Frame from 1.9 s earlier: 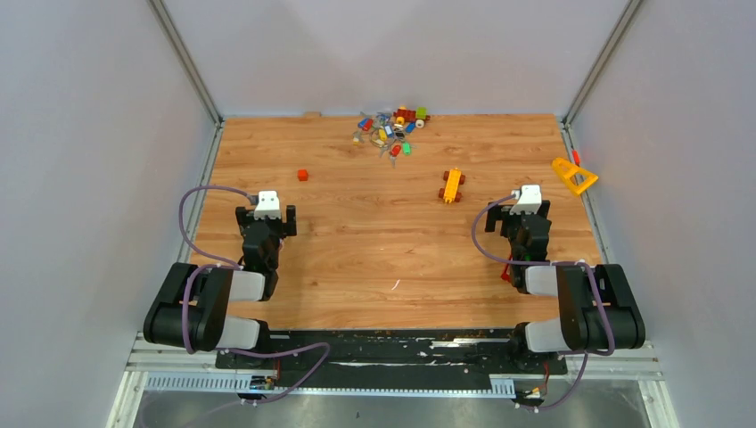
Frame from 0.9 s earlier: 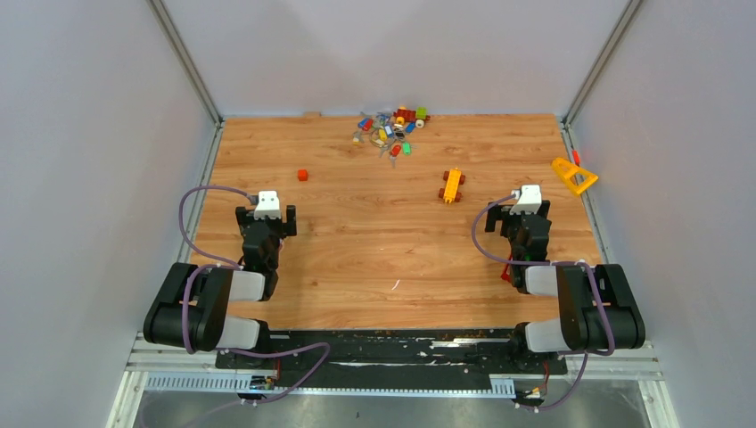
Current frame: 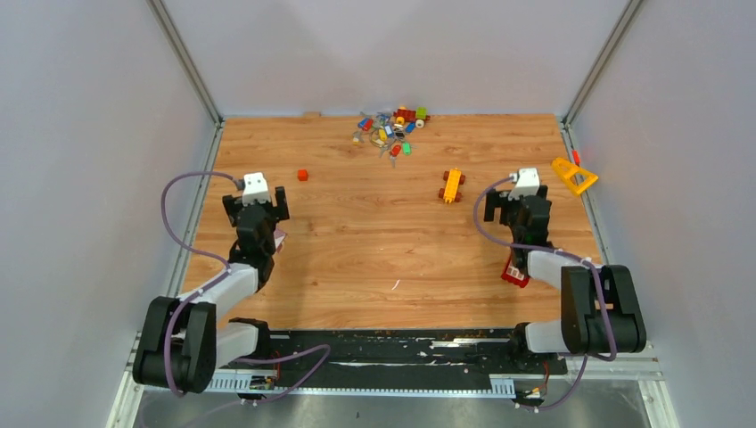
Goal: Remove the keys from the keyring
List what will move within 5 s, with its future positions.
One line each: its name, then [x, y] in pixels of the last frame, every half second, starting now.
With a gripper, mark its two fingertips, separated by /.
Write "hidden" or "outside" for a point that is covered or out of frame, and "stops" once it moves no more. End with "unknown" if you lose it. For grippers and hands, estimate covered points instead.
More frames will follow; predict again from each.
robot's left gripper: [241, 201]/[274, 196] [263, 162]/[293, 155] [306, 146]/[332, 140] [342, 138]/[365, 133] [360, 137]/[373, 133] [366, 137]/[366, 137] [355, 139]/[369, 134] [359, 131]/[372, 123] [366, 128]/[368, 126] [372, 134]/[372, 134] [349, 157]/[350, 156]
robot's right gripper: [489, 199]/[524, 197] [483, 154]/[517, 156] [488, 168]/[515, 179] [483, 158]/[504, 169] [491, 146]/[510, 155] [491, 151]/[509, 158] [492, 152]/[508, 160] [493, 151]/[511, 159] [496, 151]/[514, 159] [463, 139]/[480, 144] [401, 129]/[417, 131]

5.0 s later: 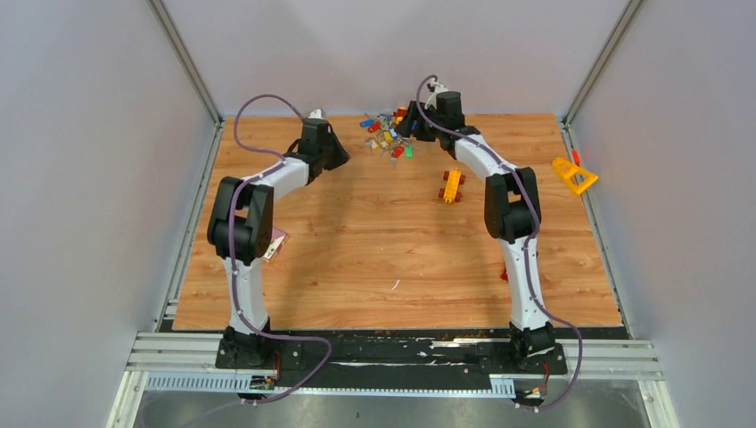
keyring with colourful tagged keys: [386, 136] [386, 136] [386, 137] [396, 157] [398, 197] [397, 243] [397, 289] stops
key with blue tag: [393, 134] [393, 134] [393, 135] [403, 158] [408, 199] [411, 246] [414, 293] stops
robot's left gripper: [347, 157]/[348, 157] [331, 183]/[336, 181] [321, 188]/[327, 185] [310, 195]/[323, 190] [297, 211]/[314, 205] [295, 245]/[312, 241] [317, 283]/[336, 284] [320, 281]/[352, 284] [319, 282]/[348, 282] [325, 290]/[354, 291] [328, 290]/[356, 291]
robot's right gripper: [398, 129]/[413, 131] [387, 127]/[399, 134] [381, 126]/[396, 139] [390, 152]/[409, 166] [380, 225]/[404, 232] [379, 316]/[408, 313] [412, 290]/[447, 288] [416, 271]/[450, 268] [412, 279]/[429, 277] [415, 279]/[425, 279] [412, 282]/[420, 282]

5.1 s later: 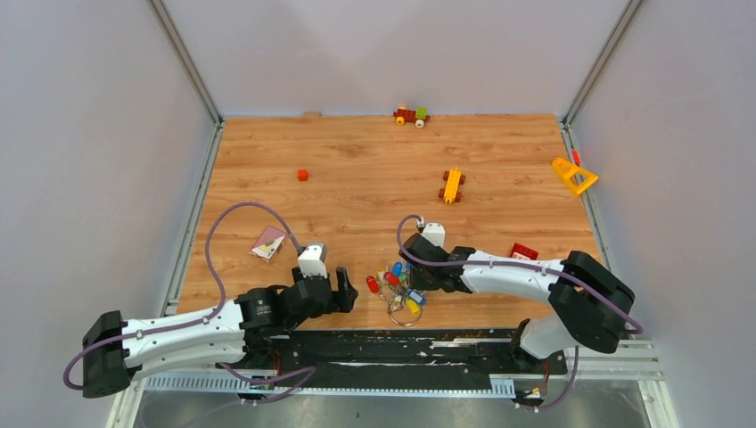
keyring with colourful tagged keys: [397, 291] [399, 290] [406, 282] [399, 287] [392, 298] [385, 314] [383, 317] [382, 320] [388, 316] [370, 287] [369, 285]
key with blue tag: [416, 297] [419, 293] [411, 275] [400, 276] [390, 284] [382, 299] [380, 303] [379, 306] [382, 302] [368, 272] [362, 267]
robot's left gripper: [328, 290]/[356, 291] [325, 288]/[352, 289] [324, 271]/[348, 277] [343, 267]/[364, 284] [362, 272]/[372, 291] [370, 280]/[375, 299] [378, 289]/[381, 308] [381, 298]/[382, 308] [383, 299]/[383, 299] [370, 268]/[370, 268] [362, 251]/[362, 251]
robot's right gripper: [412, 282]/[418, 282] [418, 277]/[420, 277] [412, 264]/[414, 264] [399, 259]/[400, 258] [386, 274]/[388, 273] [382, 290]/[383, 288] [380, 294]/[380, 292] [378, 297]/[378, 295] [384, 291]/[385, 289] [404, 279]/[411, 264] [395, 281]/[401, 265]

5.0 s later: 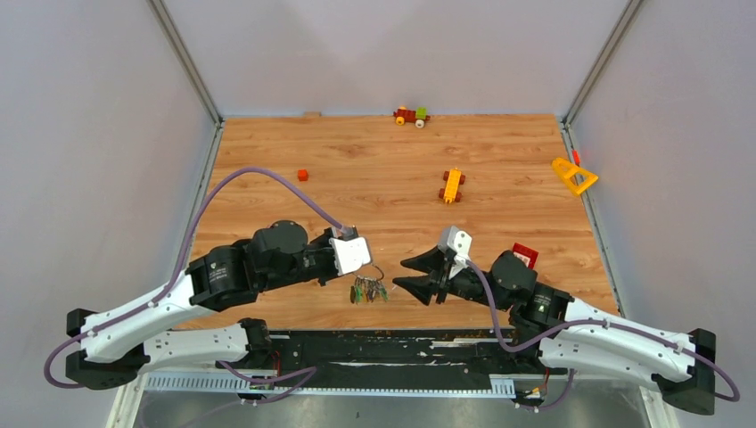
keyring with colourful tagged keys: [369, 285] [368, 285] [366, 281] [381, 248] [376, 257] [385, 255] [384, 258] [383, 262] [388, 258] [393, 258] [394, 257]
key with blue tag: [361, 267] [362, 259] [363, 250] [379, 234] [377, 232] [380, 234] [379, 234] [378, 235] [377, 235] [380, 237] [382, 239]
robot's left gripper: [362, 252]/[362, 252] [365, 257]/[365, 257] [366, 245]/[366, 245] [373, 217]/[373, 217] [378, 224]/[378, 224] [381, 228]/[381, 228] [382, 229]/[382, 229] [382, 230]/[382, 230] [377, 233]/[377, 233] [380, 236]/[380, 236] [384, 239]/[384, 239]
robot's right gripper: [393, 279]/[399, 264] [378, 284]/[383, 269] [370, 279]/[379, 266] [375, 262]/[398, 243] [378, 241]/[401, 224] [378, 236]/[391, 225] [380, 233]/[391, 224] [381, 232]/[384, 229] [383, 232]/[386, 229] [388, 230]/[391, 228] [390, 229]/[393, 227]

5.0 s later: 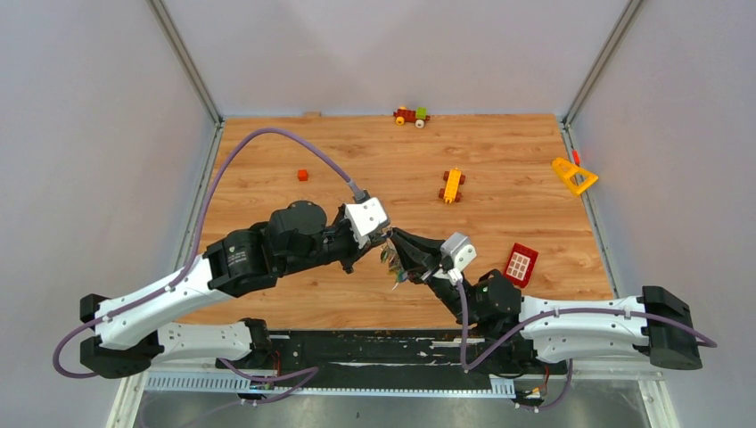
keyring with colourful tagged keys: [395, 257] [400, 258] [414, 249] [435, 249] [434, 267] [432, 280] [425, 293] [419, 298] [419, 299] [422, 298] [421, 291]
key with blue tag: [383, 239] [387, 241] [388, 260] [363, 281] [366, 290] [369, 292] [371, 292] [371, 292] hidden hidden [371, 292]
robot's left gripper: [385, 239]/[385, 239] [390, 242]/[390, 242] [398, 265]/[398, 265] [366, 274]/[367, 275] [369, 267]/[383, 282] [390, 279]/[394, 302] [401, 283]/[404, 306] [407, 290]/[408, 306] [408, 300]/[408, 302] [408, 301]/[408, 301] [386, 264]/[386, 264]
robot's right gripper: [390, 229]/[393, 227] [396, 230]/[399, 228] [407, 222]/[410, 219] [427, 221]/[430, 219] [423, 253]/[425, 250] [429, 261]/[430, 258] [419, 274]/[421, 271] [413, 279]/[414, 275] [412, 281]/[413, 277] [415, 280]/[416, 277] [421, 268]/[422, 265]

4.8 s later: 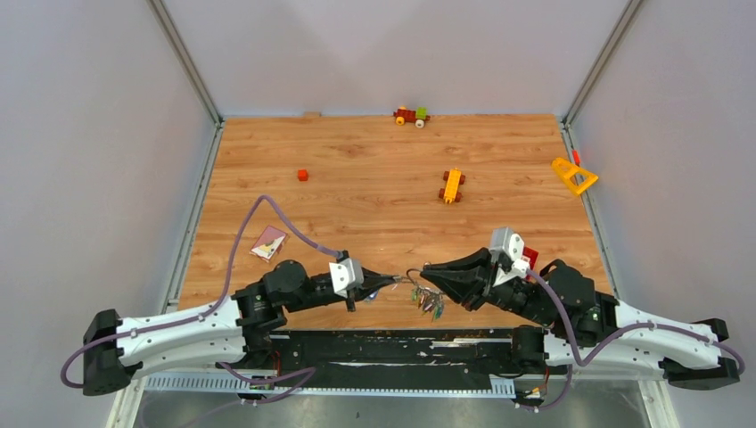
keyring with colourful tagged keys: [424, 293] [415, 286] [390, 263] [377, 262] [371, 276] [375, 291] [368, 284] [371, 293] stops
robot's left gripper: [395, 279]/[395, 279] [378, 254]/[378, 254] [376, 240]/[376, 240] [370, 236]/[370, 236] [365, 252]/[365, 252] [363, 259]/[363, 259] stops
robot's right gripper: [421, 272]/[422, 268] [416, 265]/[418, 262] [414, 265]/[419, 258] [408, 270]/[419, 253] [375, 286]/[384, 260] [367, 292]/[374, 263] [363, 277]/[370, 255] [363, 273]/[368, 259] [360, 279]/[364, 267] stops

